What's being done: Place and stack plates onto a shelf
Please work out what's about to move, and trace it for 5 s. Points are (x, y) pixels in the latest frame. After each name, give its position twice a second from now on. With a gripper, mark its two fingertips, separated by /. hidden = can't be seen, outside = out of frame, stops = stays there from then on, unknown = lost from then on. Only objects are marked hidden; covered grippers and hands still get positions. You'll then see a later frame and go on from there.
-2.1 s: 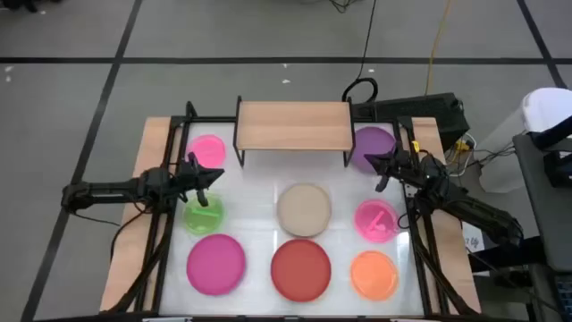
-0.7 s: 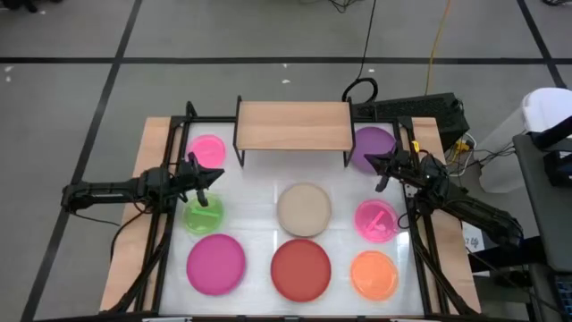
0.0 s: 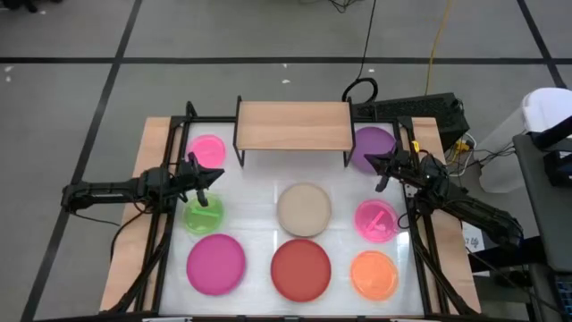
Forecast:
robot's right gripper: (363, 157)/(363, 157) (363, 157)/(363, 157) (363, 157)/(363, 157) (363, 157)/(363, 157) (363, 157)/(364, 157) (364, 157)/(364, 157) (367, 152)/(367, 152) (370, 148)/(370, 148) (371, 146)/(371, 145) (370, 146)/(371, 145) (356, 152)/(357, 147)

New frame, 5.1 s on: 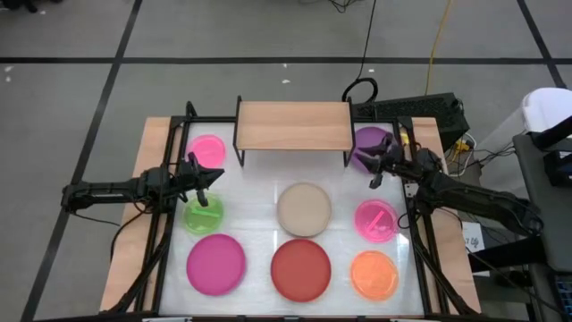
beige plate: (304, 210) (304, 210) (304, 210) (304, 210) (304, 210) (304, 210) (304, 210) (305, 208) (308, 204) (312, 199) (308, 191)
robot's right gripper: (354, 152)/(356, 147) (338, 162)/(339, 156) (314, 177)/(314, 170) (304, 182)/(304, 176) (302, 191)/(301, 184) (310, 210)/(308, 203) (321, 225)/(319, 218) (329, 225)/(325, 214) (329, 223)/(326, 212) (324, 221)/(323, 215) (320, 216)/(320, 216)

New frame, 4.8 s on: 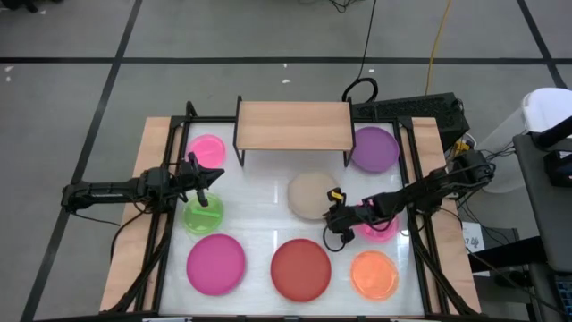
beige plate: (314, 196) (300, 184) (317, 110) (317, 113) (317, 115) stops
robot's left gripper: (224, 171)/(225, 172) (224, 171)/(225, 172) (224, 171)/(225, 172) (224, 171)/(225, 172) (224, 171)/(225, 172) (224, 171)/(225, 172) (224, 171)/(225, 172) (222, 167)/(222, 168) (218, 167)/(218, 168) (246, 196)/(246, 198) (273, 221)/(272, 230)
robot's right gripper: (323, 217)/(323, 216) (307, 208)/(307, 208) (310, 138)/(310, 138) (311, 134)/(311, 134) (308, 142)/(308, 138) (301, 149)/(303, 140) (308, 169)/(310, 159) (312, 180)/(314, 170) stops

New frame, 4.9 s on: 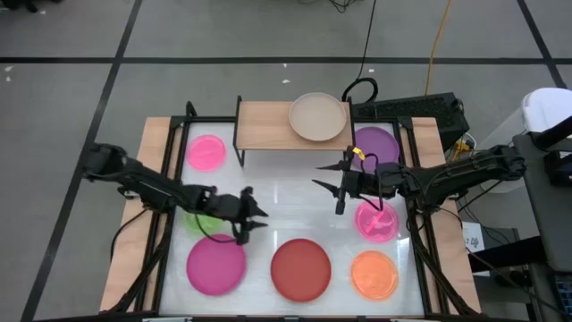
red plate: (300, 270) (300, 270) (295, 266) (290, 257) (303, 190) (316, 123) (319, 108) (319, 116) stops
robot's left gripper: (269, 217)/(269, 226) (283, 236)/(283, 245) (284, 239)/(284, 246) (290, 227)/(290, 228) (282, 129)/(283, 130) (295, 85)/(295, 86) (302, 90)/(303, 90) (300, 86)/(304, 90) (292, 73)/(295, 78) (265, 89)/(266, 97) (249, 115)/(250, 123)
robot's right gripper: (312, 180)/(314, 170) (312, 180)/(314, 170) (312, 180)/(314, 170) (319, 184)/(321, 173) (344, 193)/(345, 181) (346, 191)/(348, 179) (345, 192)/(346, 180) (344, 192)/(346, 181) (342, 176)/(346, 165) (344, 168)/(349, 159) (344, 170)/(348, 160)

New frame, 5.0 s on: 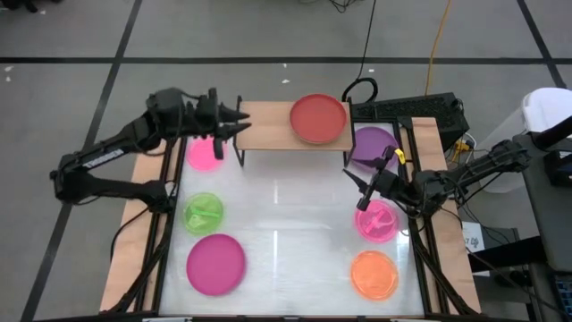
purple plate: (374, 149) (374, 149) (374, 149) (374, 149) (374, 149) (374, 149) (374, 136) (374, 123) (356, 116) (332, 112) (318, 112)
robot's left gripper: (249, 115)/(250, 123) (235, 136)/(235, 143) stops
robot's right gripper: (344, 170)/(348, 160) (341, 176)/(344, 165) (353, 174)/(356, 165) (363, 172)/(368, 165) (368, 171)/(372, 165) (370, 172)/(374, 167) (366, 169)/(366, 169) (364, 142)/(364, 142) (340, 117)/(340, 117) (311, 132)/(311, 132) (317, 137)/(317, 137)

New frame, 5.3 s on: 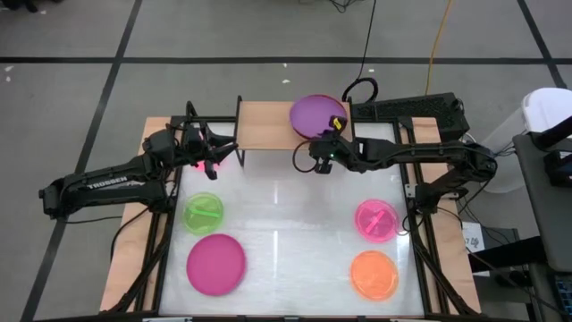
large magenta plate: (216, 265) (216, 265) (216, 265) (216, 265) (214, 264) (216, 259) (218, 260) (220, 259) (241, 246) (279, 186) (306, 115)
robot's left gripper: (237, 138)/(238, 144) (237, 139)/(238, 145) (249, 176)/(249, 182) (231, 221)/(231, 227) (228, 237)/(227, 243) (231, 233)/(230, 239) (234, 228)/(232, 235) (233, 231)/(231, 237) (248, 228)/(248, 229) (281, 167)/(281, 168) (280, 80)/(280, 81)
robot's right gripper: (316, 138)/(317, 134) (316, 137)/(320, 129) (312, 185)/(313, 174) (312, 187)/(313, 177) (312, 189)/(313, 179) (312, 189)/(313, 178) (311, 189)/(313, 179) (311, 189)/(313, 179) (311, 190)/(312, 179) (335, 175)/(339, 165) (345, 180)/(349, 169)

